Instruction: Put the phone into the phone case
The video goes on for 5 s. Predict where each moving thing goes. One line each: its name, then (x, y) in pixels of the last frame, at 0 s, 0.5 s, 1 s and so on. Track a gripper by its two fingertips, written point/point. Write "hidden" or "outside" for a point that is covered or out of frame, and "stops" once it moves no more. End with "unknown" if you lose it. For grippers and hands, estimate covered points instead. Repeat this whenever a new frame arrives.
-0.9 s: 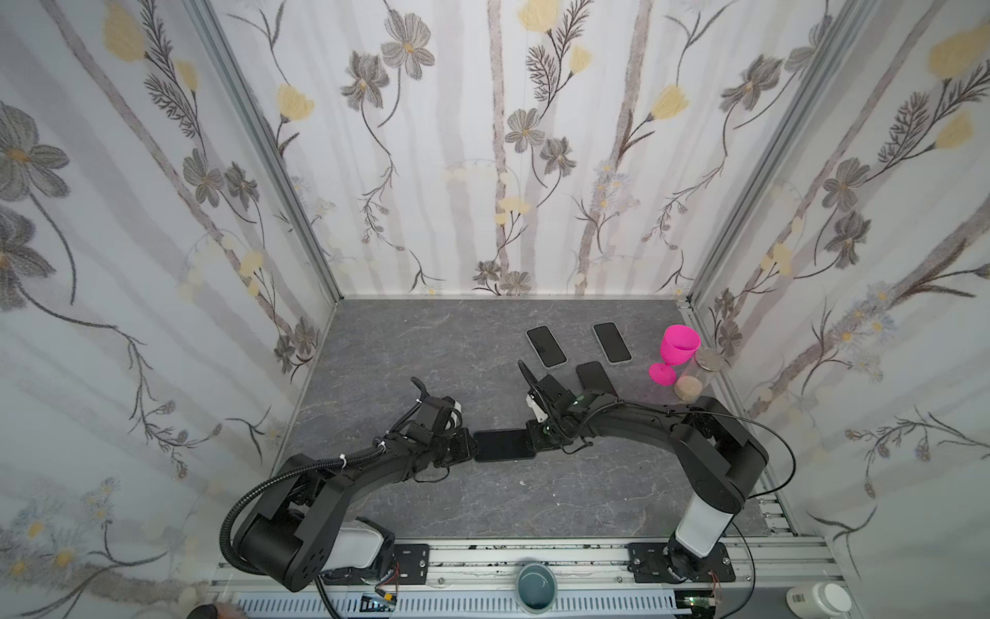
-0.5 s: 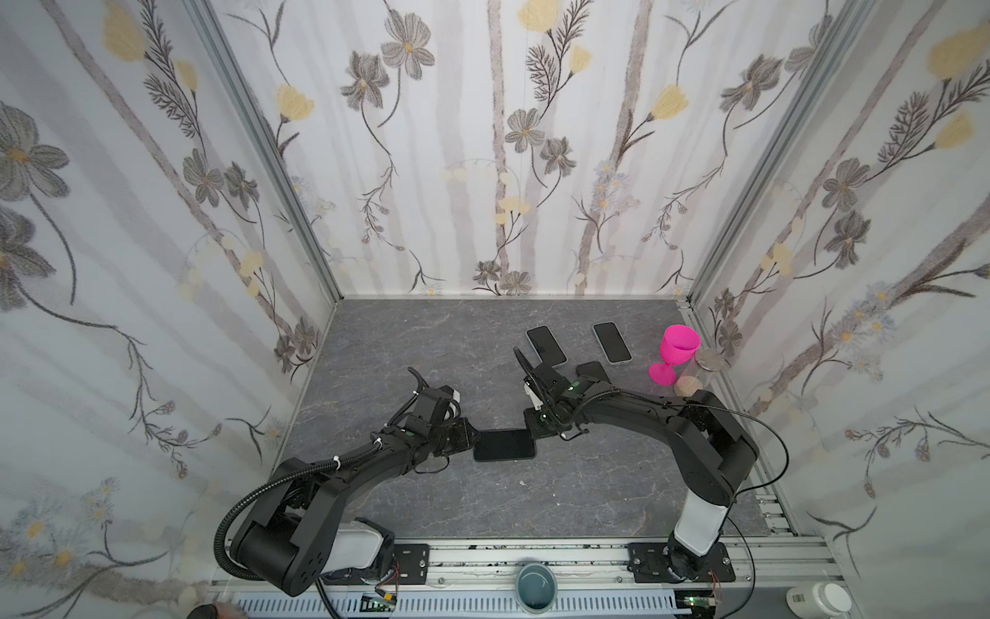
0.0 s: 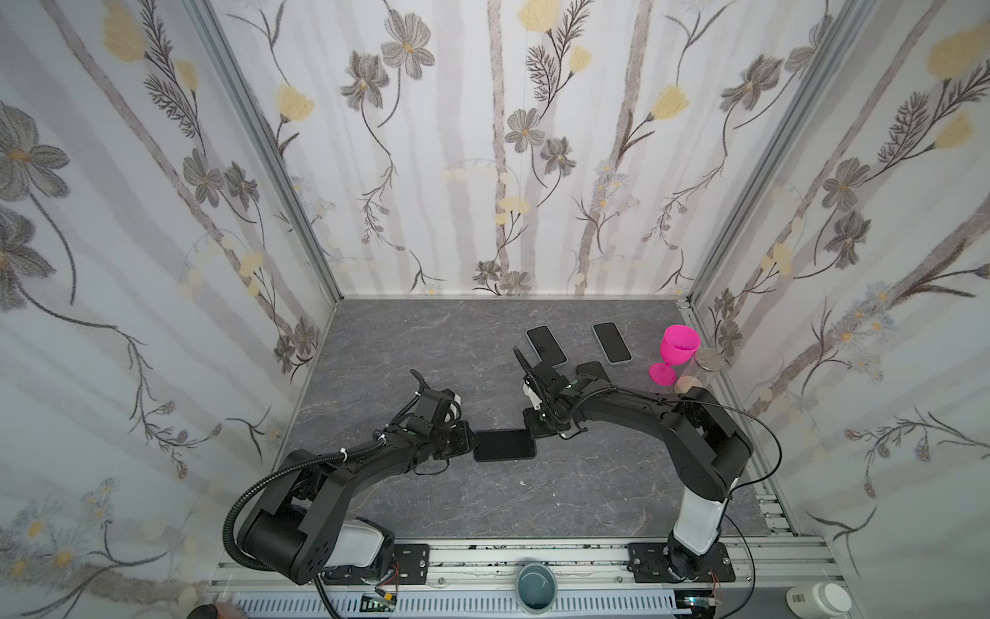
black phone in case: (504, 444) (504, 444) (504, 444) (504, 444) (504, 444) (504, 444) (504, 444) (504, 444) (508, 442) (530, 428) (554, 413)
robot's left gripper: (473, 442)/(478, 440) (474, 446)/(479, 445) (475, 445)/(479, 443) (451, 387)/(468, 387) (434, 385)/(458, 394) (443, 392)/(465, 403) (440, 395)/(462, 405) (435, 394)/(460, 402) (424, 393)/(449, 395) (420, 384)/(444, 380) (412, 392)/(435, 384)
robot's right gripper: (531, 432)/(534, 431) (532, 436)/(534, 435) (529, 432)/(533, 431) (505, 388)/(523, 371) (503, 443)/(512, 406) (508, 464)/(513, 427) (505, 462)/(509, 431) (505, 462)/(509, 431) (508, 456)/(511, 433) (527, 434)/(544, 419) (546, 415)/(571, 411)

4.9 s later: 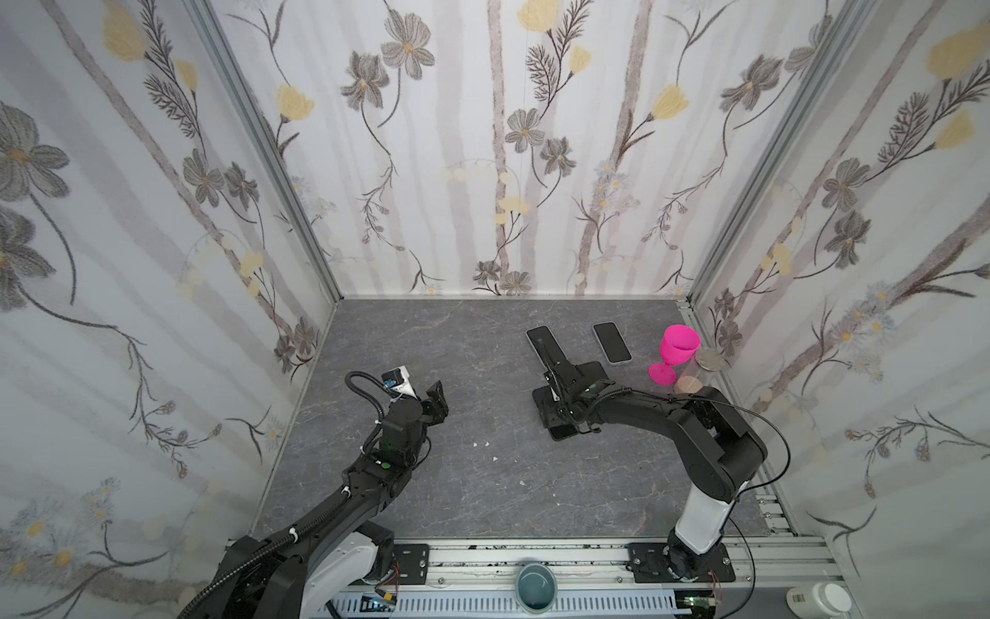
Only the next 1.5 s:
robot's left gripper: (414, 391)/(438, 383) (397, 381)/(425, 373) (366, 377)/(401, 367) (365, 382)/(403, 373)
robot's right gripper: (544, 416)/(568, 411) (541, 396)/(577, 394) (622, 385)/(661, 384) (634, 383)/(671, 383)

